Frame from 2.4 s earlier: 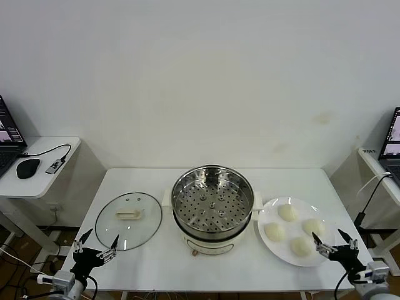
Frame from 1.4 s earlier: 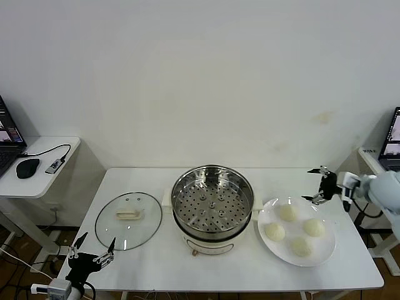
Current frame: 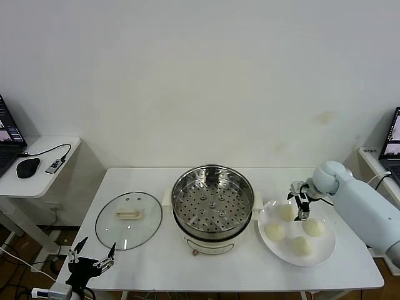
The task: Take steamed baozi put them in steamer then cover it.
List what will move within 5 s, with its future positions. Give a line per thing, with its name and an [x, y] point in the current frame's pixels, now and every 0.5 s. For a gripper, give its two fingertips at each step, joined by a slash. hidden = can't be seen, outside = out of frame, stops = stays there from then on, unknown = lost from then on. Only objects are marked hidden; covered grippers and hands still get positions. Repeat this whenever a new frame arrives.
white baozi: [288, 212] [288, 212] [288, 212] [289, 200] [270, 170] [236, 156] [217, 167] [212, 178] [211, 183] [212, 186] [212, 186]
robot's right gripper: [289, 203]/[294, 224] [287, 204]/[291, 224] [288, 208]/[291, 220] [289, 192]/[292, 204] [257, 153]/[261, 166] [216, 154]/[227, 164] [207, 171]/[220, 176] [206, 179]/[219, 183] [204, 184]/[217, 188] [201, 181]/[222, 188] [220, 156]/[239, 173]

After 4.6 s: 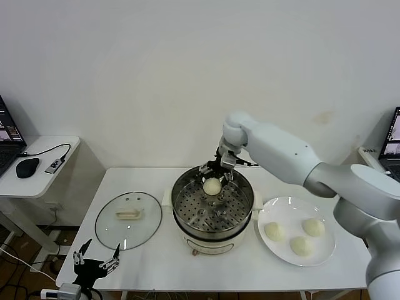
white baozi: [274, 231] [274, 231] [274, 231] [274, 231] [274, 231] [274, 231] [274, 231] [274, 230] [277, 221] [271, 195] [235, 182]
robot's left gripper: [91, 238]/[119, 243] [93, 236]/[121, 241] [97, 235]/[125, 241] [99, 239]/[126, 245] [99, 241]/[127, 248] [99, 242]/[126, 249] [99, 243]/[126, 250] [99, 244]/[126, 250] [101, 240]/[127, 246] [98, 232]/[126, 239] [96, 230]/[124, 236]
robot's right gripper: [201, 178]/[223, 187] [232, 154]/[248, 173] [277, 178]/[284, 201] [287, 213]/[291, 236] [283, 221]/[286, 244] [277, 223]/[279, 245] [275, 224]/[278, 246] [275, 226]/[276, 241] [284, 215]/[285, 228] [264, 183]/[265, 197] [221, 176]/[223, 190]

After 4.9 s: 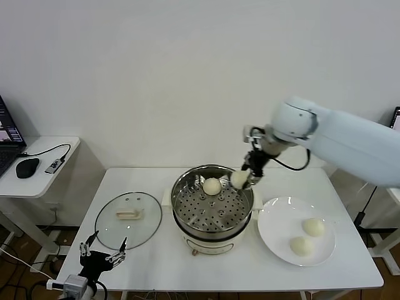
white baozi: [240, 179] [213, 190] [190, 200] stops
robot's left gripper: [97, 230]/[125, 236] [96, 229]/[124, 235] [97, 228]/[125, 234] [99, 229]/[126, 235] [99, 233]/[126, 239] [97, 234]/[124, 240] [98, 239]/[126, 245] [100, 242]/[127, 248] [100, 243]/[127, 249] stops
robot's right gripper: [230, 175]/[231, 189] [199, 189]/[200, 202] [190, 197]/[191, 210] [189, 194]/[191, 212] [209, 177]/[212, 199] [260, 180]/[264, 203] [286, 211]/[294, 234] [295, 228]/[304, 251] [296, 232]/[305, 255] [300, 235]/[308, 259] [300, 239]/[307, 261]

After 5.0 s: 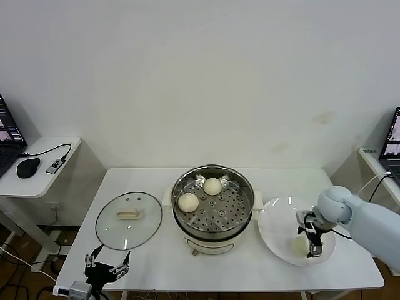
white baozi: [302, 246] [300, 233] [299, 221] [277, 192] [240, 181] [225, 198] [217, 211] [212, 219] stops
robot's left gripper: [103, 244]/[129, 251] [104, 243]/[130, 250] [105, 240]/[131, 247] [101, 237]/[128, 243] [97, 237]/[125, 242] [95, 237]/[123, 242] [96, 236]/[124, 241] [97, 237]/[125, 242] [97, 236]/[125, 241] [97, 235]/[125, 240] [102, 235]/[129, 241]
robot's right gripper: [300, 239]/[307, 261] [303, 242]/[308, 257] [300, 221]/[304, 234] [264, 178]/[271, 191] [228, 180]/[241, 189] [214, 206]/[229, 208] [206, 218]/[221, 217] [203, 222]/[218, 221] [197, 217]/[221, 218] [209, 187]/[233, 200] [270, 176]/[281, 199]

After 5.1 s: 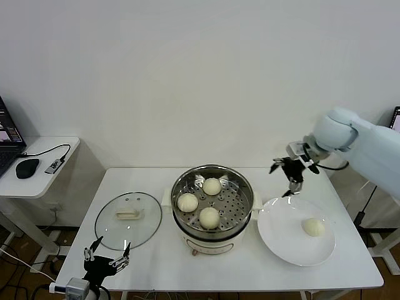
white baozi: [314, 227] [314, 227] [314, 227] [314, 227] [314, 227] [314, 227] [313, 222] [291, 198] [267, 183] [246, 187] [232, 193]
robot's left gripper: [102, 236]/[129, 242] [101, 240]/[128, 246] [102, 243]/[129, 249] [103, 243]/[129, 249] [105, 245]/[131, 252] [105, 245]/[131, 251] [106, 243]/[132, 249] [100, 235]/[126, 242] [98, 228]/[124, 236] [100, 225]/[127, 232] [101, 225]/[128, 232]
robot's right gripper: [278, 179]/[287, 202] [300, 197]/[307, 219] [307, 210]/[314, 231] [312, 216]/[319, 237] [311, 219]/[318, 240] [314, 221]/[319, 239] [313, 218]/[317, 233] [290, 191]/[293, 206] [260, 171]/[263, 186] [238, 178]/[241, 193] [235, 191]/[237, 206]

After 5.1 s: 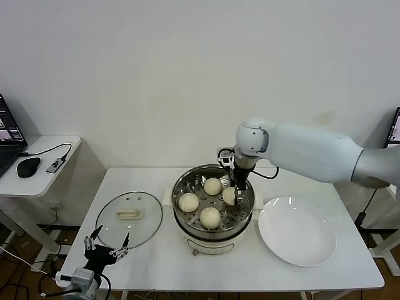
robot's left gripper: [102, 225]/[128, 232] [102, 224]/[129, 232] [98, 222]/[126, 228] [99, 223]/[128, 224] [96, 219]/[124, 221] [94, 207]/[119, 217] [107, 204]/[120, 218] [120, 203]/[127, 218] [120, 199]/[125, 214] [120, 194]/[125, 209] [119, 191]/[124, 206]
robot's right gripper: [235, 193]/[237, 208] [235, 189]/[238, 209] [239, 166]/[239, 188] [252, 135]/[238, 157] [294, 159]/[272, 166] [328, 198]/[303, 197] [339, 213]/[314, 210] [345, 220]/[318, 216] [347, 222]/[321, 218] stops

